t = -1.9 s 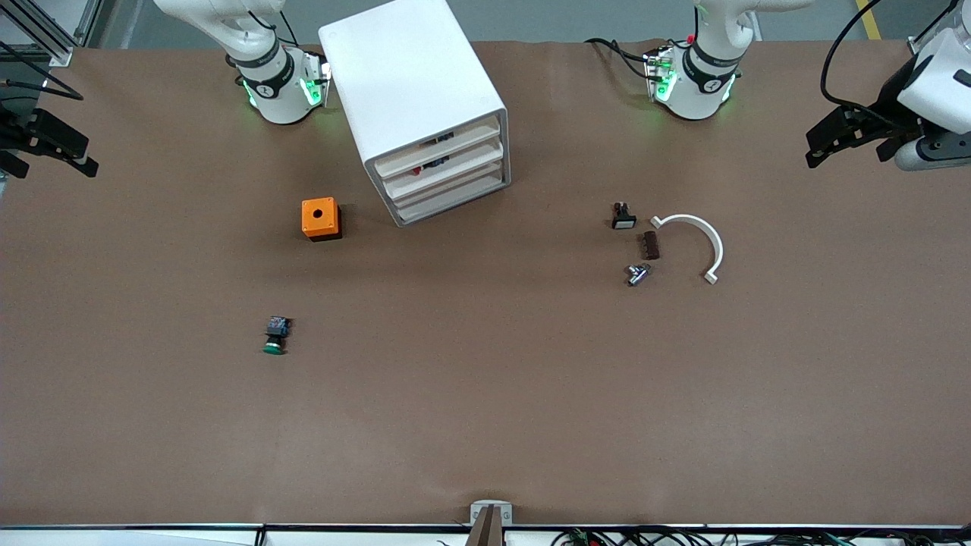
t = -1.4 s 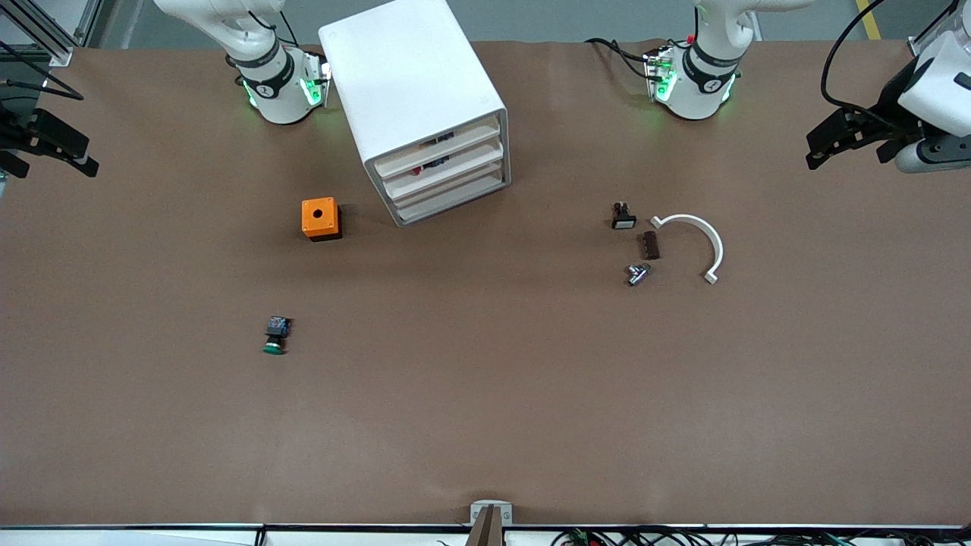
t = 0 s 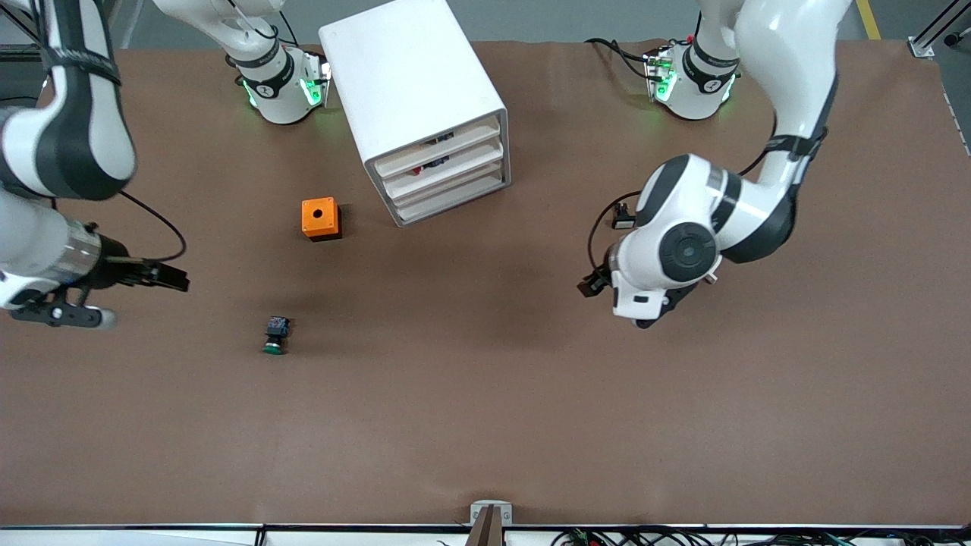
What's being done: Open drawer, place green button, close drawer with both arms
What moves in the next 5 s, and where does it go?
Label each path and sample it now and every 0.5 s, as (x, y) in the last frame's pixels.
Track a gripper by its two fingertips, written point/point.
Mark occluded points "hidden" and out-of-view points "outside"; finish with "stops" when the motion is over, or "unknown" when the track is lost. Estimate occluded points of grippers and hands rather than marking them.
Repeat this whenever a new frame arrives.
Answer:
green push button: (276, 335) (276, 335) (276, 335) (276, 335) (276, 335) (284, 334) (284, 318) (322, 295) (353, 277) (380, 261) (418, 241)
white drawer: (435, 161) (435, 161) (435, 161) (435, 161) (435, 161) (435, 161) (435, 161) (436, 162) (442, 174) (461, 211) (460, 212)
robot's left gripper: (588, 281)/(622, 251) (536, 271)/(549, 231) (502, 250)/(502, 212) (485, 221)/(477, 197) (474, 205)/(466, 185) (464, 190)/(459, 170) (459, 181)/(455, 163) (458, 176)/(457, 171) (467, 200)/(466, 196) (491, 241)/(490, 236) (497, 269)/(492, 246)
robot's right gripper: (135, 281)/(185, 286) (198, 319)/(241, 323) (239, 326)/(278, 331) (253, 328)/(290, 333) (264, 328)/(290, 332) (279, 327)/(294, 331) (283, 303)/(299, 310) (326, 278)/(341, 290) (360, 260)/(373, 274) (389, 245)/(400, 260) (427, 225)/(437, 240)

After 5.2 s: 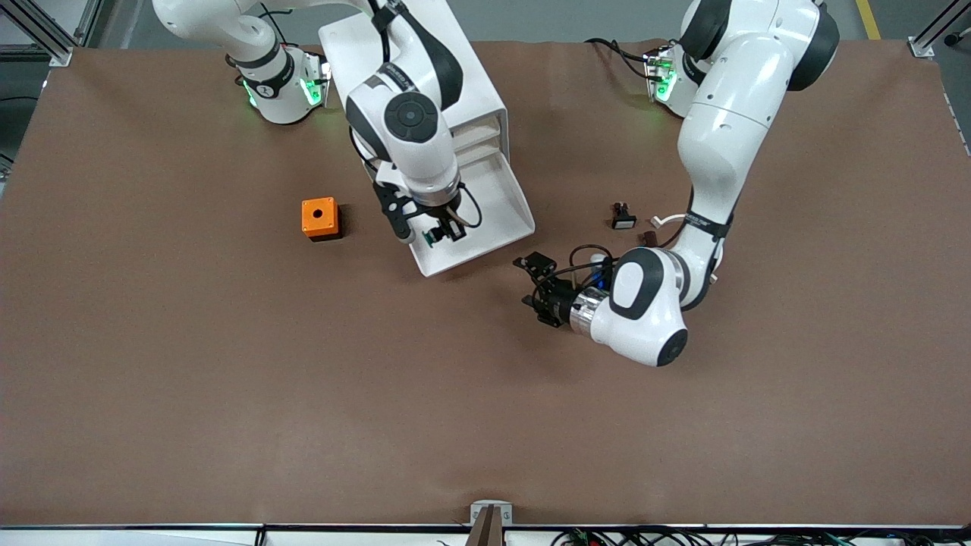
green push button: (437, 232) (457, 232) (464, 235) (465, 234) (466, 234) hidden hidden hidden hidden hidden hidden
white drawer: (460, 212) (460, 212) (460, 212) (460, 212) (456, 205) (448, 188) (440, 171) (435, 161) stops
robot's left gripper: (523, 296)/(515, 262) (565, 324)/(558, 281) (574, 330)/(590, 288) (551, 332)/(581, 302) (488, 290)/(522, 270) (468, 258)/(502, 240) (444, 227)/(475, 206) (435, 208)/(464, 186) (465, 252)/(493, 224) (575, 308)/(604, 272) (686, 287)/(725, 254)
robot's right gripper: (446, 219)/(455, 235) (462, 221)/(469, 236) (467, 210)/(481, 238) (409, 219)/(444, 247) (242, 238)/(294, 247) (112, 236)/(169, 235) (68, 233)/(128, 228) (63, 233)/(124, 228) (50, 228)/(114, 222) (30, 199)/(97, 193) (25, 185)/(92, 180)

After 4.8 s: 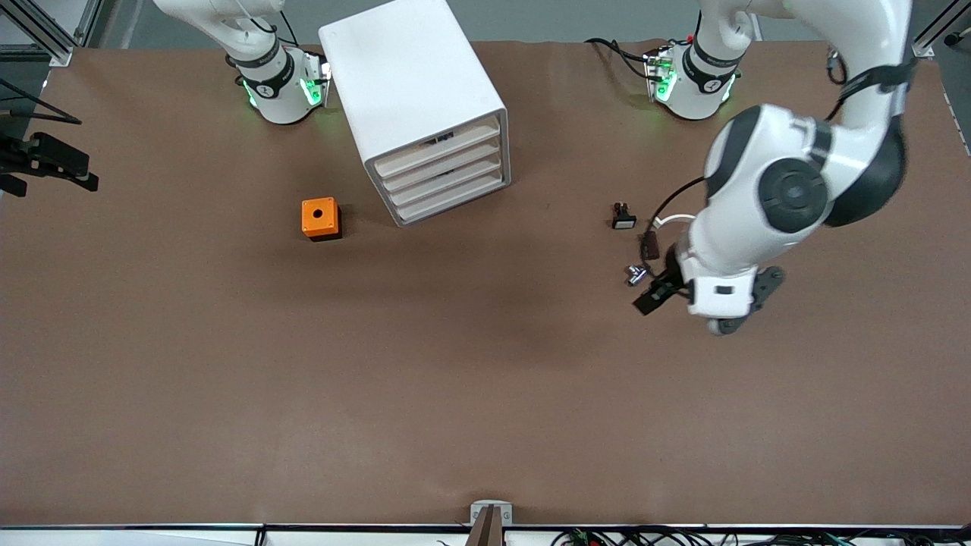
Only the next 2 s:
robot's left gripper: (641, 303)/(676, 269) (747, 246)/(795, 219) (818, 191)/(876, 178) (804, 173)/(865, 163) (812, 171)/(876, 166)
robot's right gripper: (29, 191)/(96, 185) (28, 177)/(94, 173) (33, 175)/(98, 170) stops

